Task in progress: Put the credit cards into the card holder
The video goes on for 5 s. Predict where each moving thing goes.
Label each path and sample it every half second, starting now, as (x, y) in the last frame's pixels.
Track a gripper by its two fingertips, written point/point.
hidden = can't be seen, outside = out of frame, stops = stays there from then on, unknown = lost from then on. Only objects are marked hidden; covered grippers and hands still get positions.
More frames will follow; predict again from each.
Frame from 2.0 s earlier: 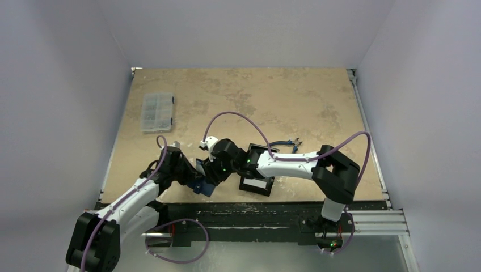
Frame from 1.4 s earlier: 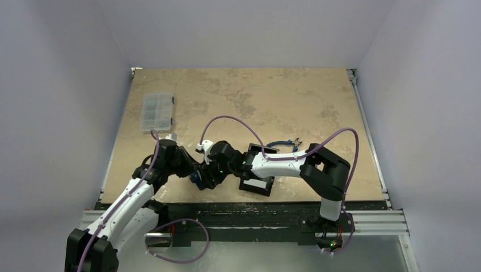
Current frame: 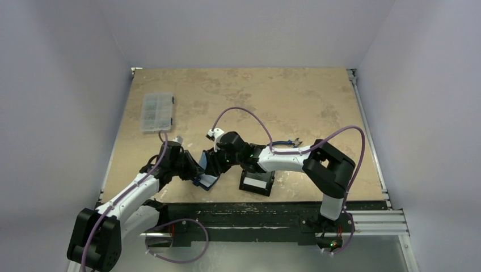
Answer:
robot's right gripper: (206, 171)/(212, 166) (214, 166)/(222, 160) (207, 168)/(212, 164) (206, 180)/(209, 176) (209, 193)/(211, 190) (208, 182)/(214, 177) (203, 163)/(213, 158) (205, 156)/(220, 152) (212, 171)/(225, 168) (209, 189)/(220, 180) (209, 194)/(219, 183)

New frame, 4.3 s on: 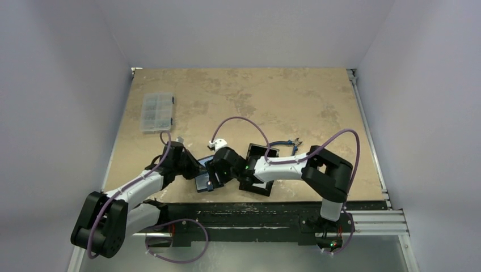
robot's left gripper: (206, 169)/(206, 169) (206, 166)/(207, 165) (204, 165)/(205, 164) (204, 165)/(205, 164) (204, 165)/(204, 165) (204, 165)/(205, 164) (208, 158)/(208, 158) (197, 157)/(198, 157) (199, 174)/(200, 174) stops
robot's right gripper: (210, 180)/(221, 173) (210, 191)/(217, 183) (205, 169)/(218, 159) (210, 162)/(212, 162) (210, 175)/(211, 175) (206, 183)/(206, 182) (203, 181)/(203, 181) (205, 180)/(205, 180) (207, 177)/(208, 177) (203, 165)/(204, 164) (209, 164)/(210, 164)

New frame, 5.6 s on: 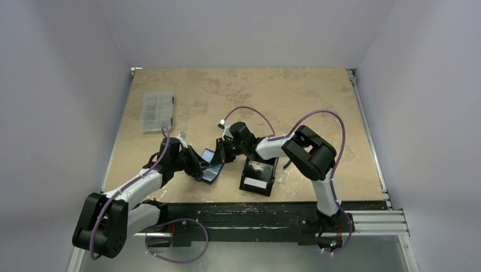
robot's left gripper: (210, 165)/(211, 165) (205, 172)/(206, 171) (200, 161)/(200, 161) (204, 161)/(205, 161) (211, 162)/(211, 162) (201, 166)/(201, 166) (194, 165)/(194, 164) (200, 151)/(201, 150) (216, 157)/(217, 157) (205, 166)/(206, 166) (200, 166)/(200, 166)

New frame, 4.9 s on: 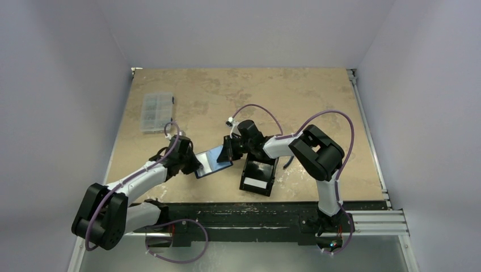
robot's right gripper: (218, 160)/(219, 160) (219, 159)/(222, 158) (216, 163)/(223, 159) (233, 170)/(246, 156) (241, 186)/(252, 173) (242, 187)/(254, 176) (243, 188)/(255, 177) (244, 187)/(254, 178) (246, 186)/(253, 180) (248, 184)/(252, 181) (251, 182)/(252, 181)

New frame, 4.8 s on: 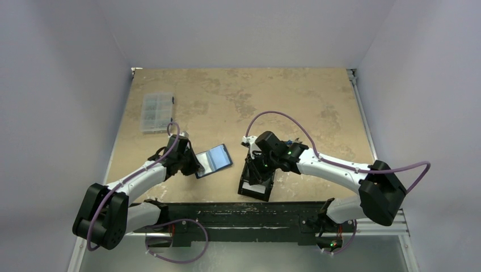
gold credit card with black stripe: hidden (259, 181) (252, 169) (227, 148) (216, 141) (219, 132) (221, 129) (220, 129) (219, 129) (218, 147) (214, 159)
robot's left gripper: (202, 168)/(203, 168) (202, 168)/(203, 168) (202, 168)/(202, 167) (203, 167)/(204, 167) (206, 152)/(212, 150) (207, 139)/(212, 136) (203, 129)/(207, 126) (208, 128)/(210, 125) (215, 130)/(215, 130) (214, 149)/(215, 148) (209, 160)/(209, 160)
robot's right gripper: (250, 183)/(251, 181) (254, 179)/(254, 179) (259, 167)/(259, 167) (226, 143)/(226, 143) (217, 137)/(217, 137) (222, 124)/(222, 124) (227, 121)/(227, 121) (225, 122)/(225, 122) (225, 120)/(225, 120) (232, 139)/(234, 139) (221, 158)/(221, 158)

